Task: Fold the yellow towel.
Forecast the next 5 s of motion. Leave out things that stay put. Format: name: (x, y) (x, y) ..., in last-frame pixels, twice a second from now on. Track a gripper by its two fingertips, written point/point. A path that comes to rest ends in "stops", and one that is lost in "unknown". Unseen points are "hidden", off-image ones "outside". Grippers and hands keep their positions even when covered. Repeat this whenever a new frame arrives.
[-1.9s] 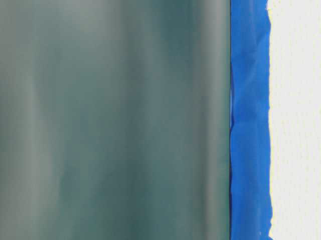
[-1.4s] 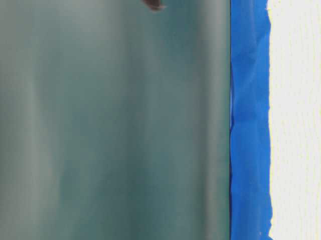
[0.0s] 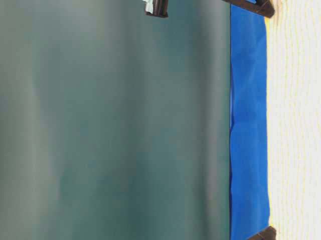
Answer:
yellow striped towel: (297, 120) (294, 119) (286, 119) (287, 116) (303, 112) (316, 110) (317, 110) (317, 110) (317, 110) (317, 110) (309, 112)
right gripper: (272, 16)/(273, 14) (256, 19)/(259, 16) (246, 14)/(249, 11) (244, 7)/(247, 5) outside outside outside outside outside outside outside
left gripper: (271, 227)/(275, 230) (261, 228)/(266, 231) outside outside outside outside outside outside outside outside outside

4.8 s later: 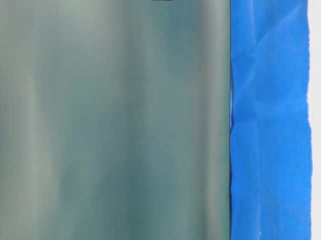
yellow striped towel: (316, 110) (297, 115) (278, 119) (264, 120) (256, 116) (255, 79) (263, 37) (266, 31) (272, 49) (279, 68) (286, 87)
right gripper: outside outside outside outside outside (188, 65)/(191, 62) (182, 72)/(184, 69) (190, 53)/(193, 50) (200, 75)/(202, 72) (209, 97)/(212, 94) (219, 119)/(221, 116)
left gripper: outside outside outside outside outside (227, 97)/(238, 104) (243, 2)/(257, 3) (229, 0)/(245, 0) (258, 32)/(269, 36) (289, 65)/(295, 73) (320, 98)/(320, 109)

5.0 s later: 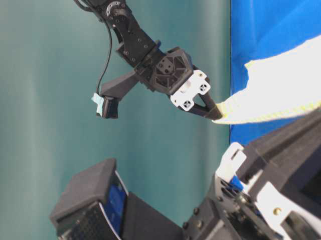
yellow striped towel: (286, 88) (288, 98) (290, 106) (290, 106) (290, 106) (290, 106) (290, 106) (288, 106) (284, 107) (280, 107) (278, 107)
right gripper: (219, 119)/(221, 116) (223, 127)/(226, 124) (218, 128)/(222, 125) (188, 96)/(192, 93) (180, 61)/(184, 58) (198, 68)/(201, 64) (237, 77)/(240, 73) (248, 81)/(251, 77) (243, 82)/(246, 79) (239, 84)/(242, 80) (236, 80)/(239, 77)
left gripper: (320, 99)/(320, 110) (313, 116)/(320, 139) (282, 142)/(298, 173) (189, 184)/(206, 207) (168, 174)/(178, 182) (195, 154)/(201, 157) (238, 138)/(243, 141) (249, 134)/(253, 137) (243, 136)/(247, 139) (236, 138)/(240, 141) (234, 137)/(238, 140)

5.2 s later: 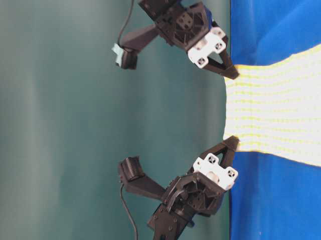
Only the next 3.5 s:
yellow striped towel: (278, 106) (277, 107) (295, 99) (306, 103) stops
right gripper: (235, 79)/(238, 75) (238, 67)/(243, 63) (277, 47)/(284, 41) (314, 42)/(319, 36) (320, 35)/(320, 28) (316, 29)/(318, 20) (300, 25)/(306, 18) outside
left gripper: (235, 136)/(239, 139) (244, 151)/(250, 155) (301, 162)/(312, 170) (317, 169)/(320, 176) (320, 172)/(320, 183) (313, 183)/(319, 203) (285, 208)/(312, 239) outside

